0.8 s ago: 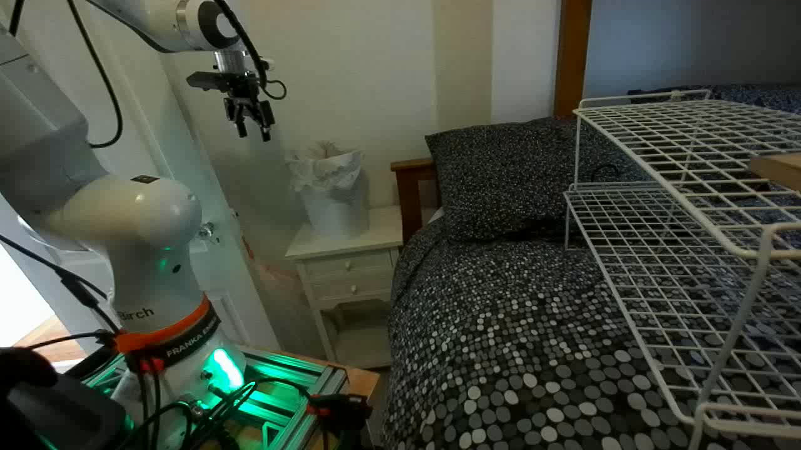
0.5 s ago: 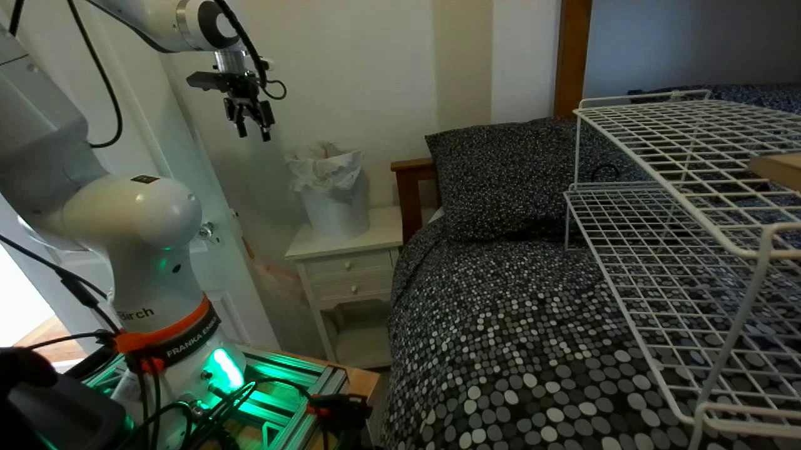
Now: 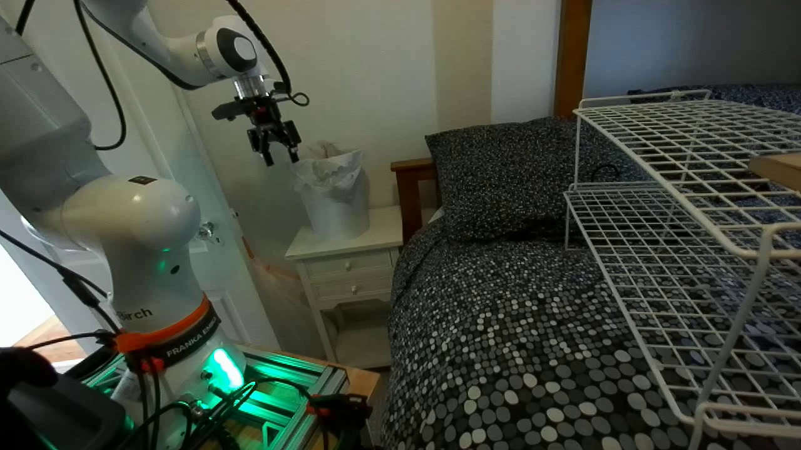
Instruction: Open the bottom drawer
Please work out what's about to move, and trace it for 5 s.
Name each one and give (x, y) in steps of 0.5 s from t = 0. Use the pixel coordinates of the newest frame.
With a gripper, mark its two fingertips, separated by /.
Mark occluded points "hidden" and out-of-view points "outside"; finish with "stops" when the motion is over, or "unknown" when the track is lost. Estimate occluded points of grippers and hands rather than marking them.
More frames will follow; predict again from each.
gripper: (296, 162)/(273, 165) (317, 204)/(292, 209) (331, 239)/(302, 240) (337, 247)/(307, 247) (340, 249)/(310, 249) (342, 265)/(315, 266) (353, 282)/(327, 283) (358, 287)/(333, 289) stops

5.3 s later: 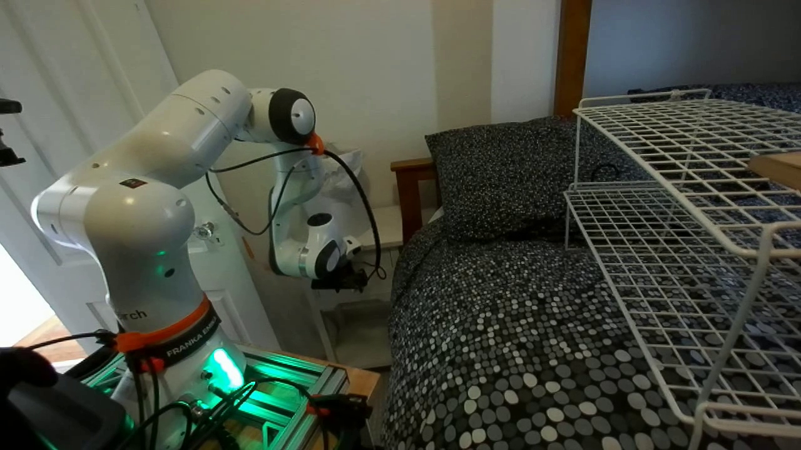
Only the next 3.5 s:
white drawer with knob: (354, 288) (354, 288) (354, 288) (354, 288) (354, 289) (351, 297) (348, 304) (347, 309)
gripper: (360, 290)/(339, 290) (359, 291)/(342, 291) (359, 290)/(346, 291) (356, 291)/(351, 291) (356, 293)/(350, 293) (352, 314)/(346, 314) (350, 324)/(341, 325) (352, 322)/(329, 323)

